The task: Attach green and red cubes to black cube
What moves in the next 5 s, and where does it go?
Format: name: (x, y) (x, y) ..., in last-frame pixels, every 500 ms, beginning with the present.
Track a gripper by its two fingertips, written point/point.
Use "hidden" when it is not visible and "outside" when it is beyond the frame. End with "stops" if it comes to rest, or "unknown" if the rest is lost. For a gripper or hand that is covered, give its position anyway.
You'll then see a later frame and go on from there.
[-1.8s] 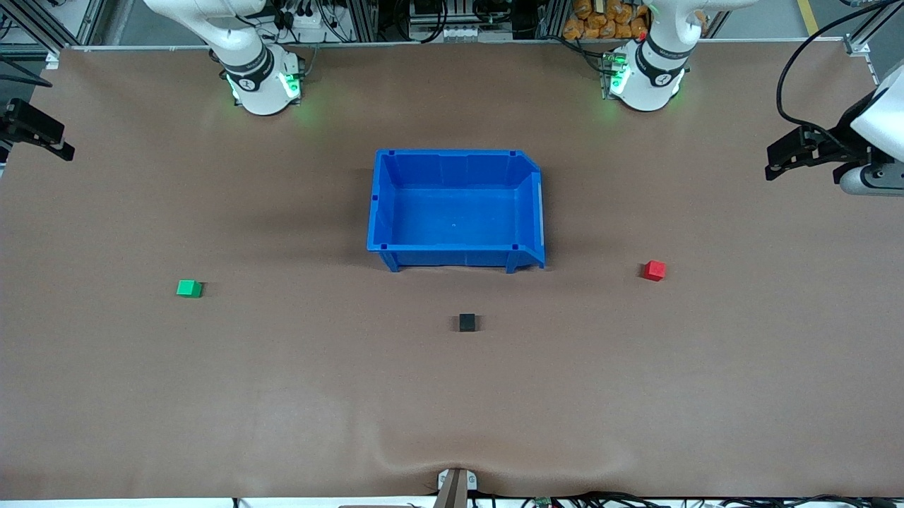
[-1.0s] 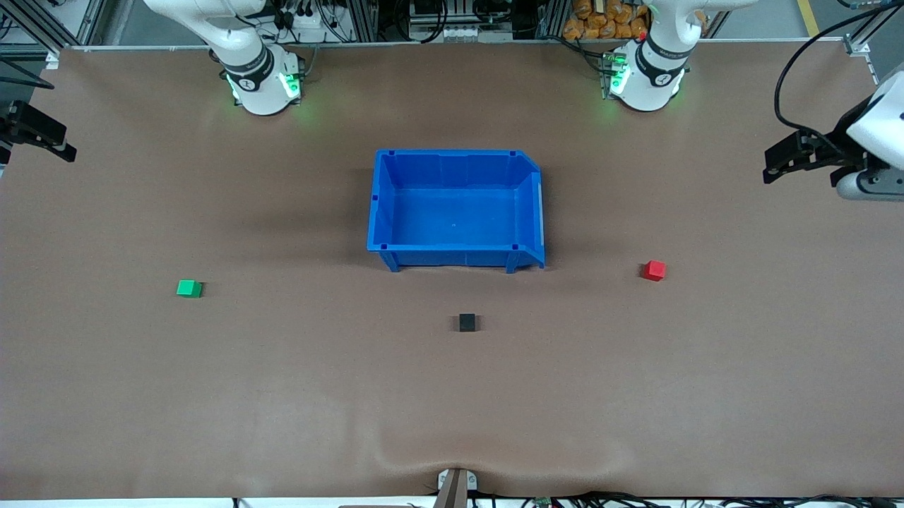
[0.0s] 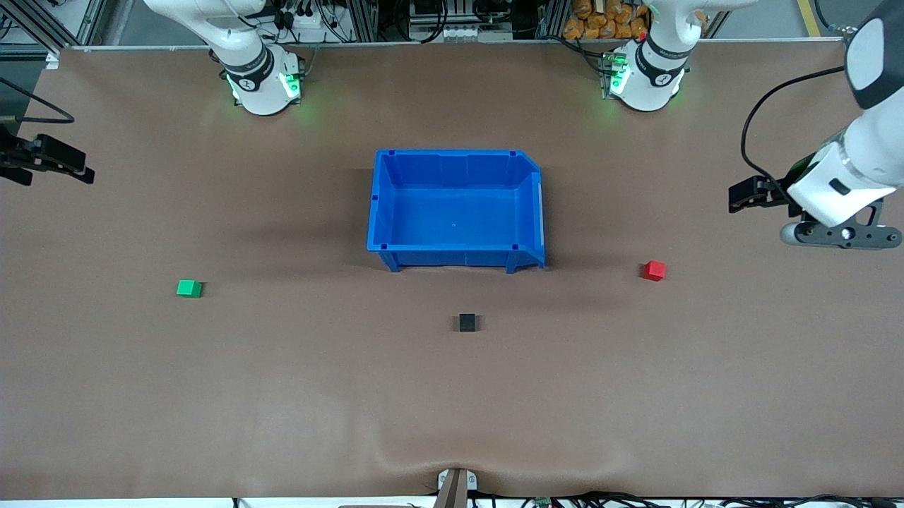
red cube: (654, 271) (654, 271) (654, 271) (654, 271) (654, 271) (654, 271) hidden hidden hidden (650, 277) (638, 286)
robot's left gripper: (735, 214)/(791, 217) (705, 237)/(756, 241) (660, 256)/(704, 262) (641, 268)/(682, 275) (636, 266)/(675, 276) (638, 267)/(674, 279) (634, 271)/(670, 280) (635, 274)/(664, 281) (641, 277)/(656, 280) (644, 285)/(660, 283) (637, 297)/(652, 289)
robot's right gripper: (36, 181)/(93, 179) (52, 203)/(107, 201) (70, 221)/(122, 218) (86, 243)/(134, 242) (93, 258)/(139, 258) (102, 272)/(145, 274) (116, 285)/(156, 288) (133, 288)/(172, 291) (151, 292)/(188, 295) (159, 292)/(194, 295) (177, 291)/(198, 293)

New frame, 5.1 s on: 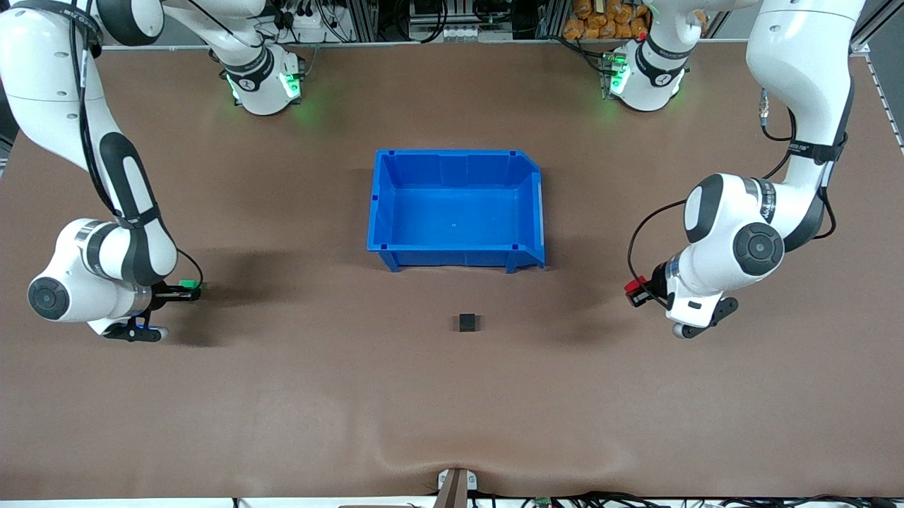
green cube: (189, 288) (189, 291) (208, 301) (241, 309) (274, 308) (309, 310) (346, 315) (379, 320) (401, 322) (418, 321) (436, 319)
red cube: (636, 288) (616, 296) (589, 306) (548, 309) (528, 316) (509, 319) (495, 317) (486, 321) stops
robot's left gripper: (634, 299)/(648, 290) (615, 306)/(627, 294) (591, 315)/(599, 300) (550, 317)/(554, 300) (530, 320)/(530, 304) (510, 327)/(511, 311) (498, 322)/(499, 306) (490, 325)/(491, 310) (484, 329)/(485, 314) (486, 339)/(487, 310) (518, 348)/(520, 306)
robot's right gripper: (178, 291)/(198, 292) (181, 293)/(196, 295) (201, 300)/(215, 307) (234, 306)/(245, 317) (266, 304)/(274, 318) (305, 304)/(311, 319) (350, 309)/(353, 325) (376, 312)/(377, 329) (399, 319)/(399, 336) (418, 313)/(418, 329) (434, 310)/(433, 326)

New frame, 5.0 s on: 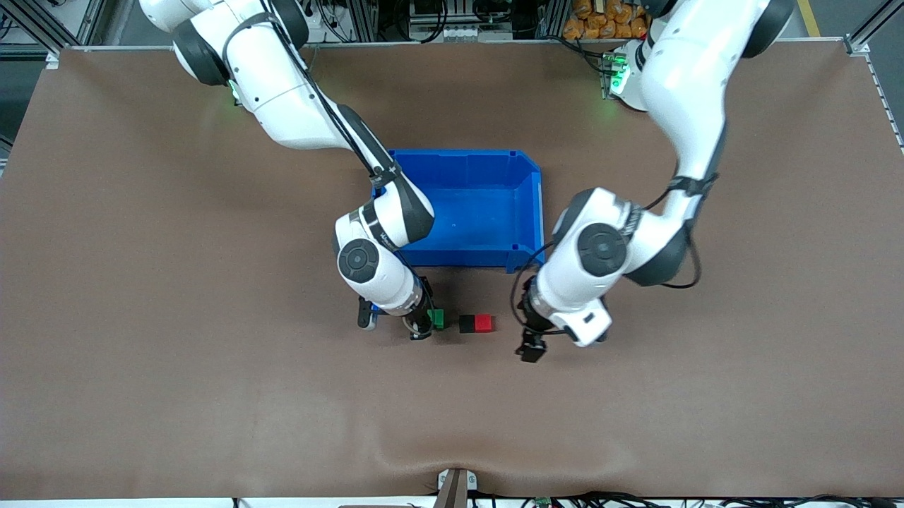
robot's left gripper: (521, 348)/(522, 306) (570, 341)/(579, 297) (610, 315)/(630, 276) (641, 292)/(669, 260) (680, 269)/(718, 245) (713, 232)/(764, 225) (729, 193)/(787, 196) (707, 187)/(769, 196) (716, 184)/(777, 192) (712, 171)/(774, 180) (729, 174)/(791, 181)
robot's right gripper: (434, 311)/(434, 326) (445, 312)/(444, 327) (450, 309)/(448, 328) (440, 305)/(438, 342) (405, 314)/(407, 353) (371, 332)/(374, 371) (339, 339)/(343, 380) (295, 344)/(302, 386) (263, 335)/(278, 374) (199, 320)/(220, 355) (126, 276)/(159, 302)

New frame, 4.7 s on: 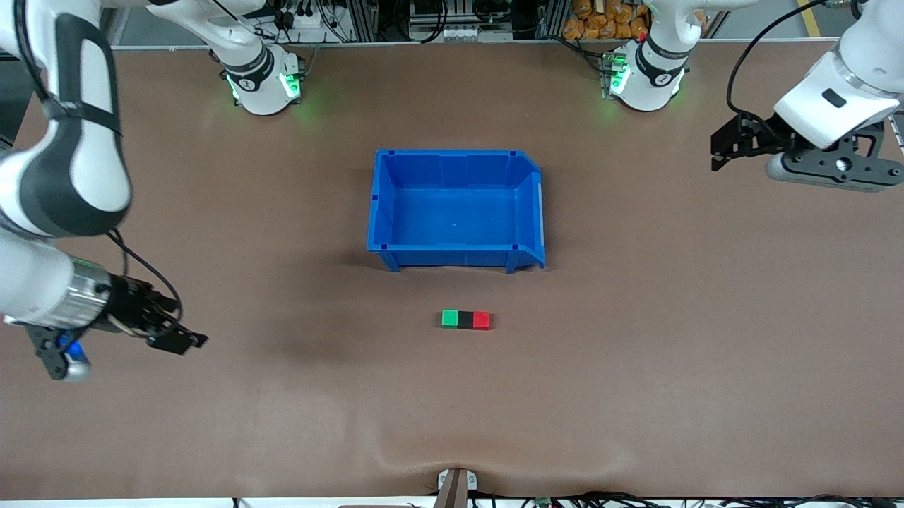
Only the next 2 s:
robot's left gripper: (719, 172)/(782, 180) (728, 173)/(791, 180) (733, 171)/(795, 177) stops
robot's right gripper: (177, 307)/(202, 339) (103, 264)/(143, 285) (40, 217)/(94, 227) (40, 174)/(99, 181) (41, 168)/(102, 169)

